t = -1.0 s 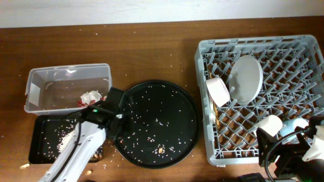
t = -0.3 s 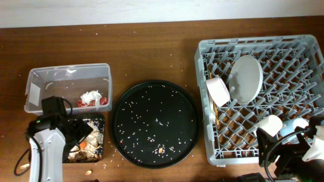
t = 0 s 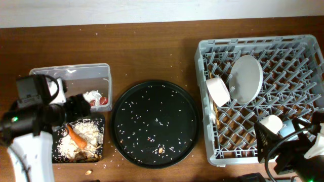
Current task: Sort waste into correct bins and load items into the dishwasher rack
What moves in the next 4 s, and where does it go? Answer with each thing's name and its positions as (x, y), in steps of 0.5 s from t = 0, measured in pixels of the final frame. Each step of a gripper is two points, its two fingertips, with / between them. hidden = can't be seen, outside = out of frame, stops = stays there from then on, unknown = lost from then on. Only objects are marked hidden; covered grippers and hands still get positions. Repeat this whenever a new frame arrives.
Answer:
robot's left gripper: (69, 119)/(90, 109) (57, 119)/(94, 123) (61, 133)/(97, 136) (63, 140)/(99, 143) (64, 140)/(99, 144) (85, 110)/(116, 120) (98, 113)/(125, 121) stops
robot's right gripper: (256, 124)/(291, 120) (253, 124)/(289, 119) (237, 123)/(271, 113) (215, 118)/(240, 110) stops

